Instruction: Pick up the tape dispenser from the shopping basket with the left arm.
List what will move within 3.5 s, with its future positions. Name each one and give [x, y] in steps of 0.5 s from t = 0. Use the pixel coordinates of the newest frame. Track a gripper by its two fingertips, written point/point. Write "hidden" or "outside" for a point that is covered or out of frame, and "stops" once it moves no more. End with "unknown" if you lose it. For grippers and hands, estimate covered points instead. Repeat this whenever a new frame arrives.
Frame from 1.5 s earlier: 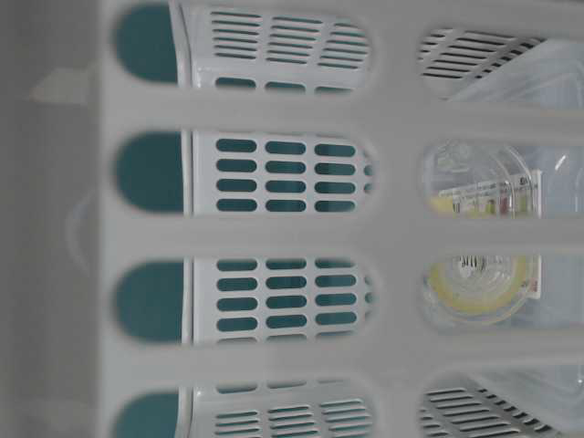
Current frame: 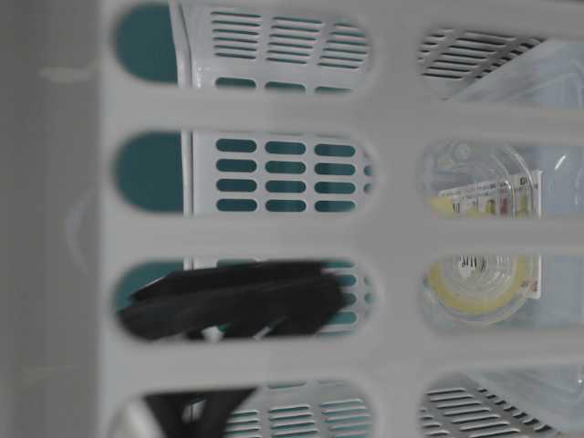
clear tape dispenser with yellow tape: [479, 235] [468, 230] [231, 232] [82, 233] [69, 232] [57, 232] stops
black robot gripper: [345, 296]/[325, 266] [446, 276]/[419, 253] [241, 267]/[222, 247] [85, 266]/[72, 246] [71, 265]/[60, 245] [58, 265]/[47, 245] stops

